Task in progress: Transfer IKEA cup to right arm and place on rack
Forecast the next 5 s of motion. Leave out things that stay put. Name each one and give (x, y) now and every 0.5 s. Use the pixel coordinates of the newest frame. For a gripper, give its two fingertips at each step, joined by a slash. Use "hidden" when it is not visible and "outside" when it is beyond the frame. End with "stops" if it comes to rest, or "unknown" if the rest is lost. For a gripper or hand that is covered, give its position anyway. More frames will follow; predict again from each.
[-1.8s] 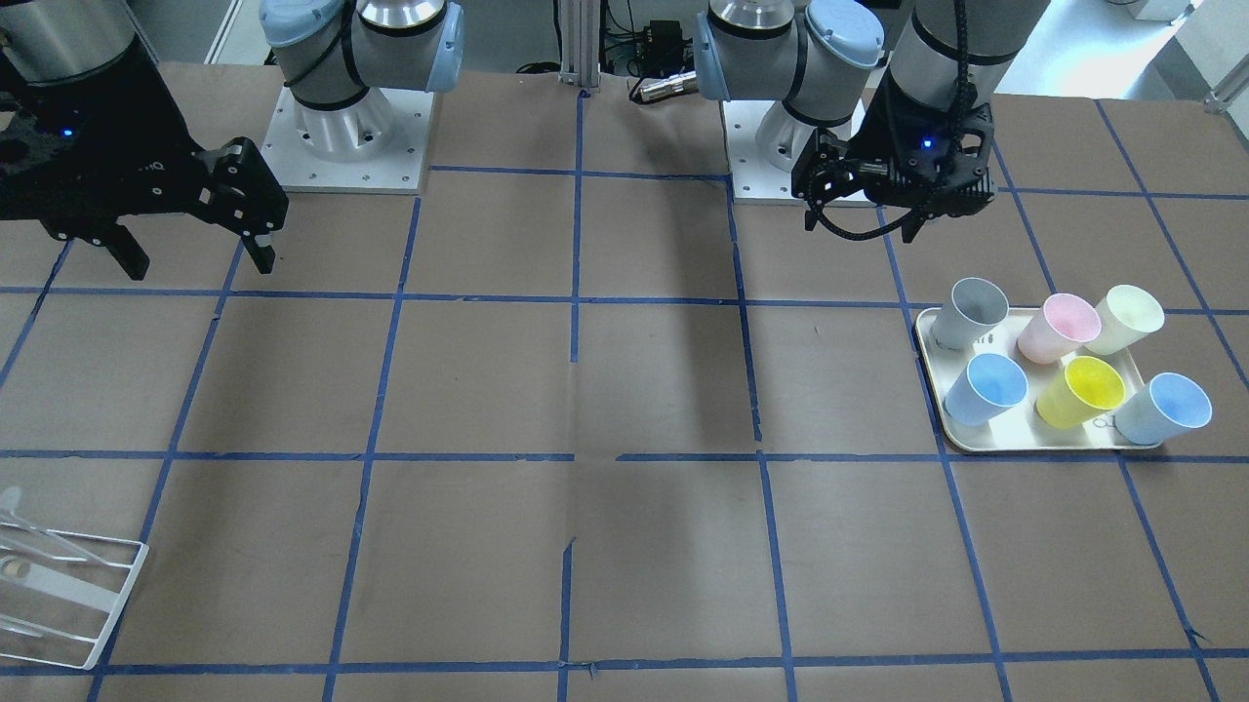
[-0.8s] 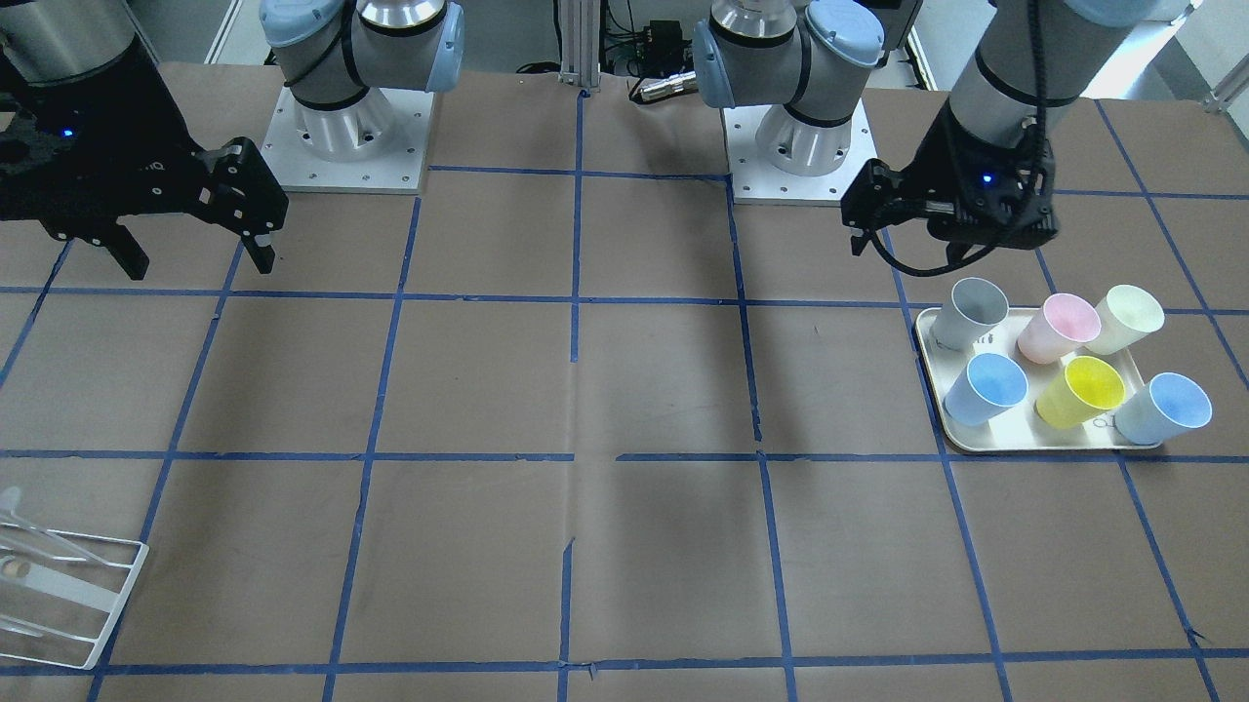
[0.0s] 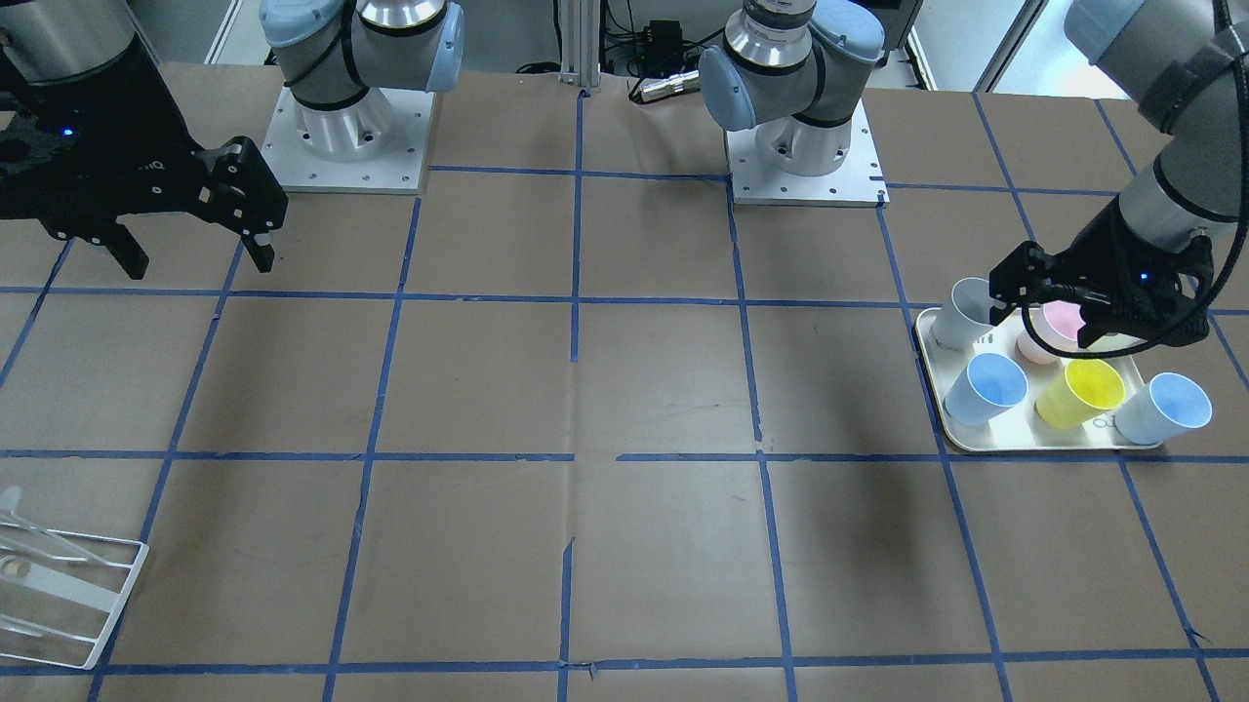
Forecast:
light blue cup: (986, 390) (986, 390) (986, 390) (986, 390) (987, 389) (991, 386) (992, 381) (864, 338) (711, 296) (573, 235) (496, 184)
robot's left gripper: (1075, 341)/(994, 321) (1073, 374)/(1011, 353) (1056, 396)/(1001, 374) (1045, 413)/(993, 390) (1034, 416)/(990, 396) (1013, 410)/(1011, 410) (1029, 391)/(1027, 390) (915, 349)/(913, 349) (744, 302)/(743, 301) (609, 248)/(608, 248) (530, 201)/(530, 201)
robot's right gripper: (264, 265)/(149, 270) (264, 264)/(149, 270) (264, 264)/(149, 270) (264, 266)/(149, 271) (264, 267)/(149, 272) (264, 266)/(150, 271) (265, 266)/(150, 271) (265, 267)/(150, 272) (264, 267)/(149, 272) (206, 272)/(93, 275) (99, 262)/(19, 264)

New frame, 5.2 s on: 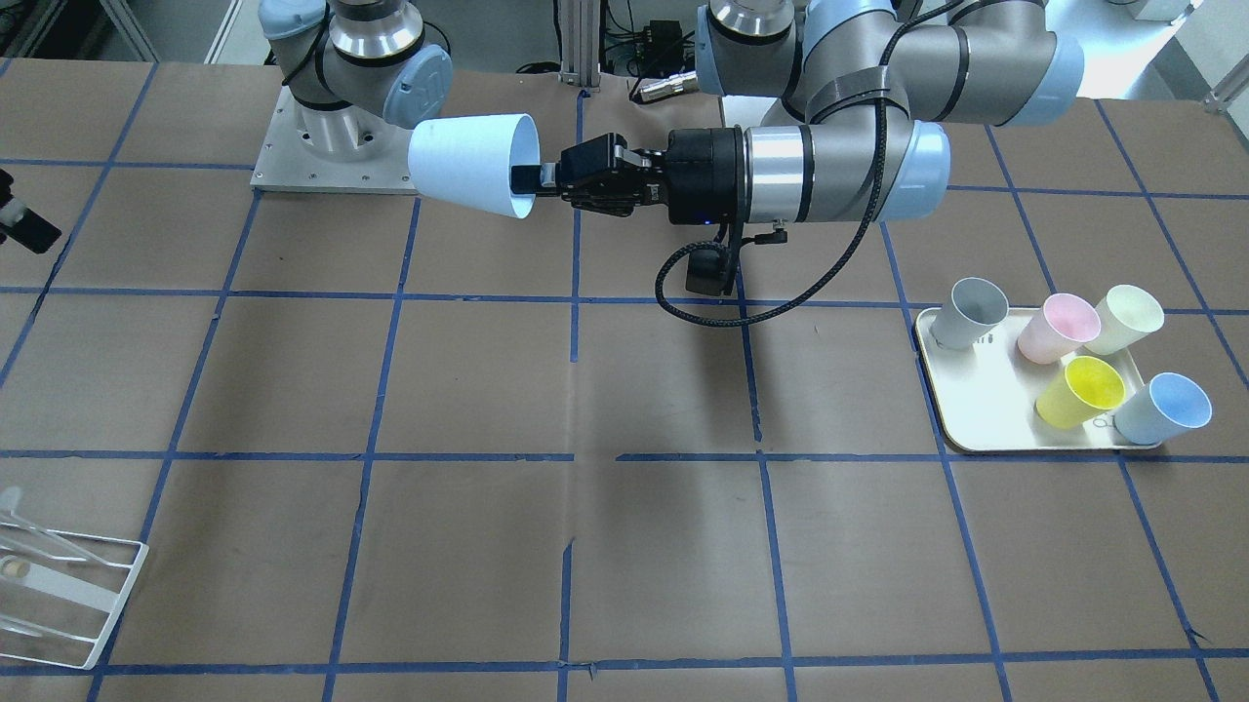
robot's right gripper: (57, 246)/(6, 248) (67, 187)/(74, 191) (121, 135)/(153, 125) (209, 122)/(240, 92) (310, 131)/(325, 91) (373, 141)/(382, 96) (417, 147)/(416, 102) (425, 169)/(422, 120) (427, 185)/(425, 132) (412, 212)/(425, 151) (418, 207)/(430, 139)

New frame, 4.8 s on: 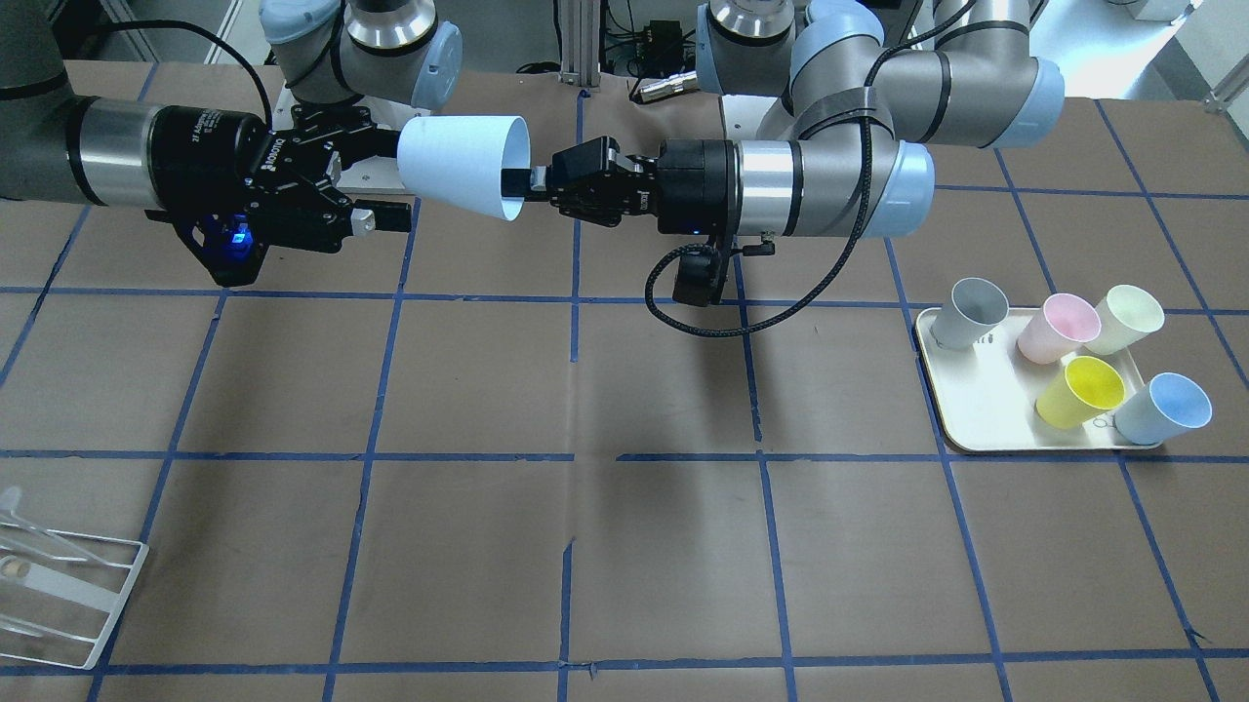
light blue cup: (465, 164) (465, 163) (465, 161) (465, 160) (465, 159) (465, 158) (454, 155) (396, 185) (330, 224) (191, 325) (64, 423)
robot's left gripper: (501, 185)/(501, 184) (501, 184)/(501, 183) (501, 183)/(501, 182) (501, 183)/(501, 182) (501, 182)/(501, 181) (501, 184)/(501, 183) (503, 189)/(499, 182) (515, 194)/(501, 174) (611, 290)/(582, 281) (755, 358)/(701, 361) (868, 303)/(790, 307)
robot's right gripper: (413, 213)/(427, 148) (423, 203)/(434, 134) (428, 201)/(438, 131) (431, 197)/(441, 130) (438, 187)/(446, 133) (439, 181)/(445, 132) (422, 171)/(426, 127) (366, 185)/(366, 148) (309, 223)/(297, 195) (190, 304)/(154, 280) (64, 406)/(4, 387)

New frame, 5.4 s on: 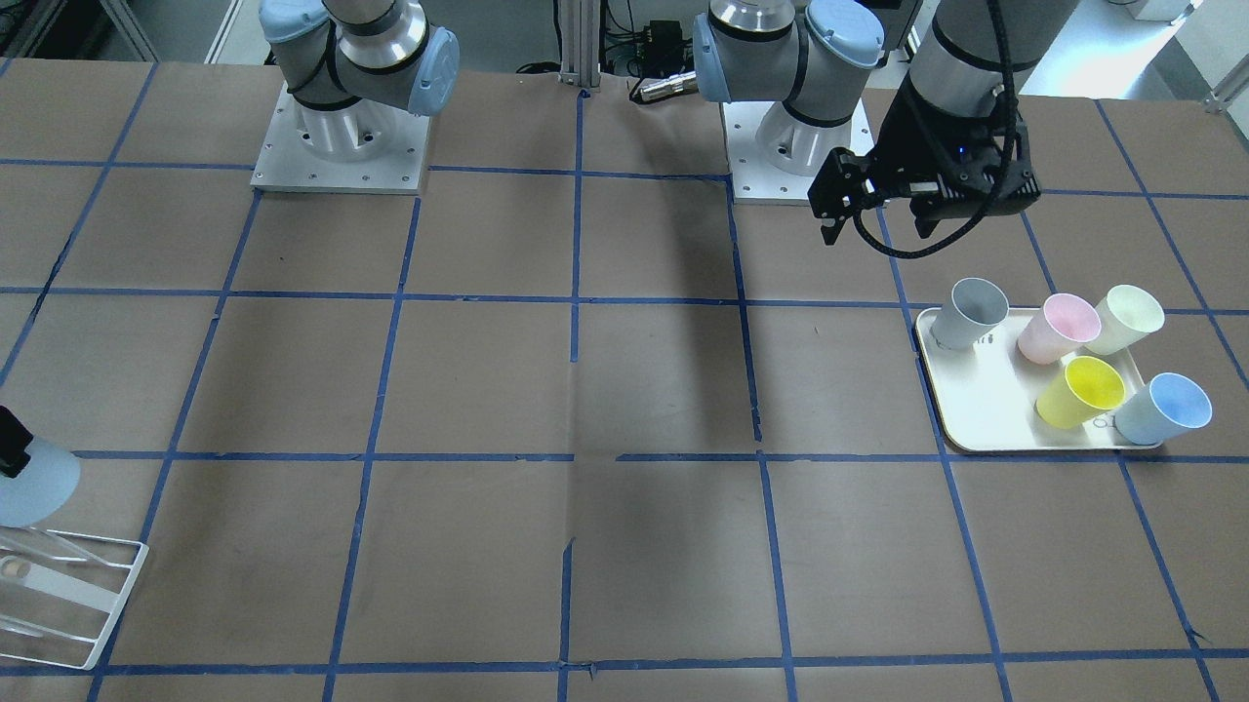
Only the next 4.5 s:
light blue cup: (23, 480) (33, 492) (43, 504) stops
robot's left gripper: (913, 234)/(828, 240) (905, 208)/(821, 210) (908, 218)/(824, 219) (904, 228)/(820, 228) (901, 229)/(816, 229) (893, 216)/(809, 215) (877, 207)/(795, 203) (892, 180)/(807, 178) stops
robot's right gripper: (17, 460)/outside (6, 485)/outside (25, 501)/outside (47, 472)/outside (210, 337)/(111, 319) (320, 272)/(219, 261) (326, 268)/(225, 258) (337, 267)/(236, 262) stops

